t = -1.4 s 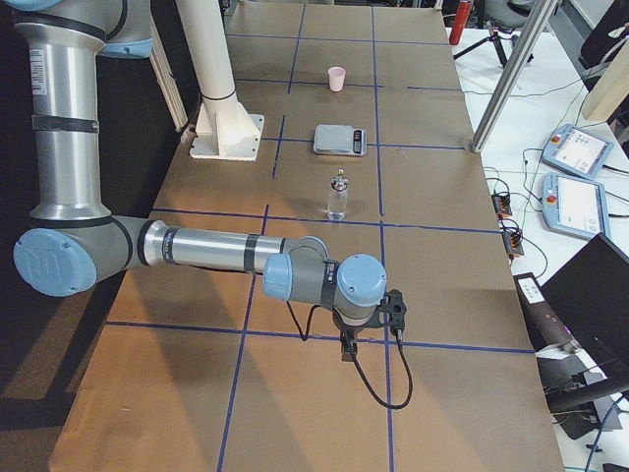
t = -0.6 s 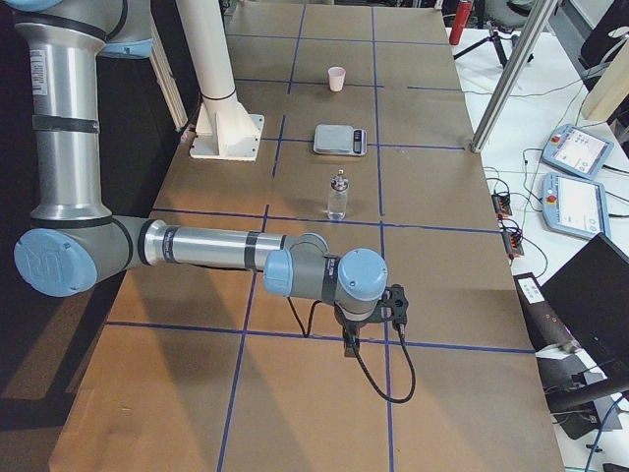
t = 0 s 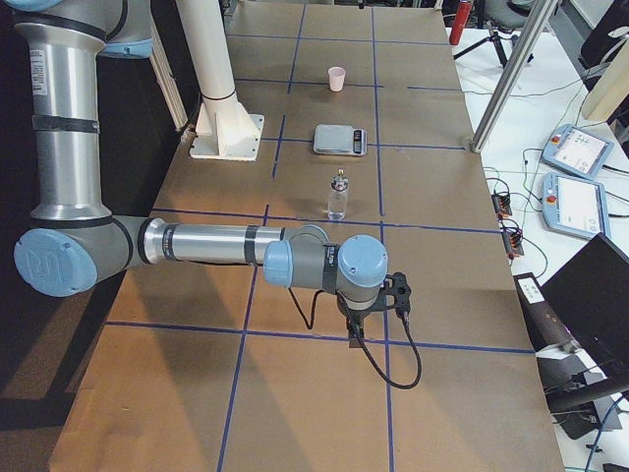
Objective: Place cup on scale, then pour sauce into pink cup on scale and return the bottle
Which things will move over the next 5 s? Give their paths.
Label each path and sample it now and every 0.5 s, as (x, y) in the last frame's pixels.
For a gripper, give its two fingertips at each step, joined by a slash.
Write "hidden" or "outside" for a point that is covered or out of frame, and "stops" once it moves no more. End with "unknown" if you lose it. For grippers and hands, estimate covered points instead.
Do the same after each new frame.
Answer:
pink cup: (336, 79) (336, 79) (336, 79) (338, 76) (340, 72) (342, 68) (342, 86) (342, 106) (340, 118) (337, 122) (335, 126)
robot's left gripper: (371, 5)/(363, 11) (357, 33)/(355, 39) (342, 60)/(343, 69) (337, 67)/(338, 76) (336, 72)/(337, 76) (340, 65)/(340, 66) (352, 68)/(352, 68) (343, 99)/(343, 99) (334, 116)/(334, 116) (332, 119)/(333, 120) (328, 110)/(335, 118)
robot's right gripper: (351, 301)/(353, 338) (354, 293)/(358, 330) (354, 292)/(358, 328) (355, 291)/(358, 327) (355, 290)/(359, 326) (355, 289)/(359, 325) (356, 287)/(359, 324) (356, 286)/(360, 322) (357, 283)/(361, 319) (357, 282)/(361, 318) (358, 275)/(362, 311)

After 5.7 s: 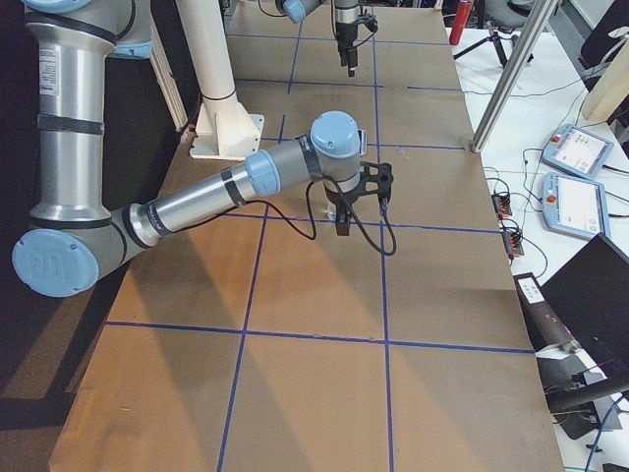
clear glass sauce bottle with metal spout: (337, 197) (337, 197) (337, 197) (337, 197) (337, 197) (337, 197) (337, 197) (339, 181) (341, 165) (343, 140) (346, 128)
robot's left gripper: (345, 68)/(352, 78) (368, 35)/(368, 46) (384, 1)/(377, 14) outside/(369, 8) outside/(366, 8) outside/(368, 7) stops
robot's right gripper: (348, 198)/(346, 230) (330, 154)/(324, 179) (321, 148)/(315, 169) (328, 159)/(325, 178) (338, 174)/(335, 193) (342, 186)/(340, 206) (343, 193)/(341, 211) (344, 192)/(344, 205) (344, 169)/(347, 179) (347, 138)/(353, 143) (347, 133)/(354, 128)

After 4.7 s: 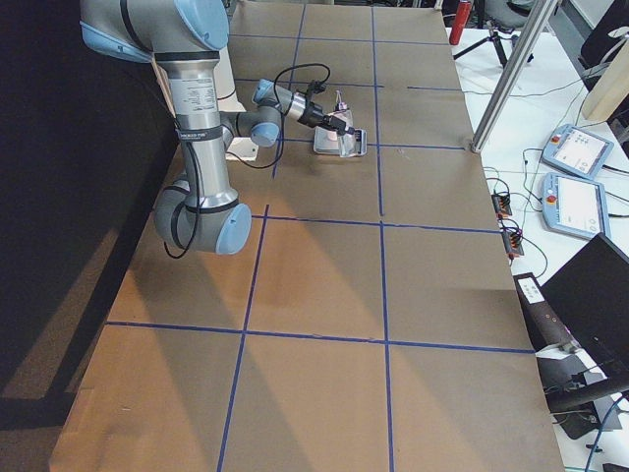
clear glass sauce bottle with metal spout: (344, 128) (347, 128) (351, 128) (354, 127) (354, 124) (355, 120) (353, 125) (348, 128) (347, 133) (350, 141) (354, 148)
robot's right gripper: (347, 133)/(354, 133) (348, 133)/(354, 125) (354, 136)/(359, 124) (357, 136)/(361, 120) (358, 133)/(362, 115) (359, 130)/(363, 112) (356, 133)/(361, 117) (350, 135)/(356, 123) (347, 128)/(353, 124) (354, 123)/(359, 129) (358, 141)/(359, 153)

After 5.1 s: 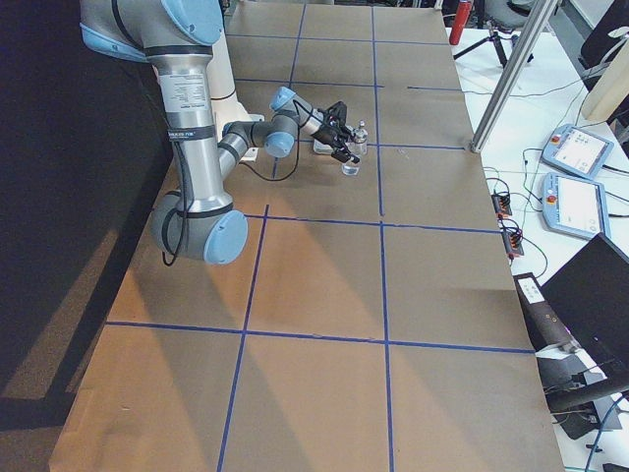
clear glass sauce bottle with metal spout: (355, 150) (354, 167) (353, 183) (353, 197) (351, 202) stops
robot's right gripper: (359, 149)/(359, 162) (359, 175)/(357, 188) (360, 192)/(357, 204) (359, 196)/(356, 208) (357, 200)/(354, 212) (357, 201)/(353, 214) (354, 197)/(348, 215) (341, 196)/(335, 214) (319, 192)/(313, 208) (311, 178)/(302, 196) (331, 175)/(324, 200)

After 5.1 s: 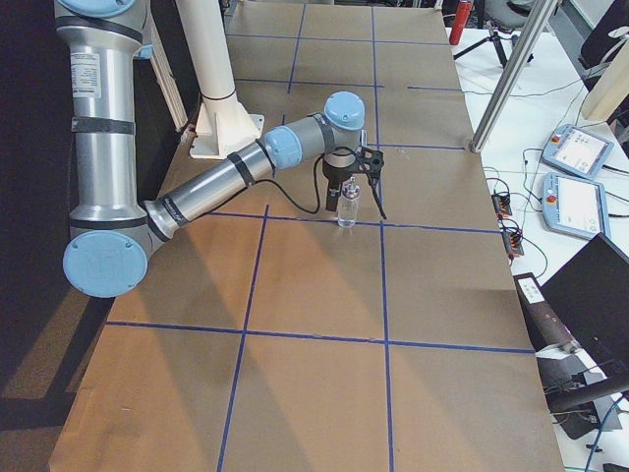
robot's left gripper: outside/(376, 3) outside/(375, 3) outside/(370, 3) outside/(360, 1) outside/(353, 2) outside/(354, 1) outside/(355, 0) outside outside stops
robot's right gripper: (337, 183)/(332, 209) (349, 247)/(357, 278) (344, 283)/(356, 314) (341, 286)/(351, 317) (336, 282)/(344, 314) (335, 289)/(339, 323) (337, 297)/(338, 332) (341, 309)/(343, 344) (342, 311)/(344, 346) (344, 309)/(345, 345) (346, 307)/(347, 343)

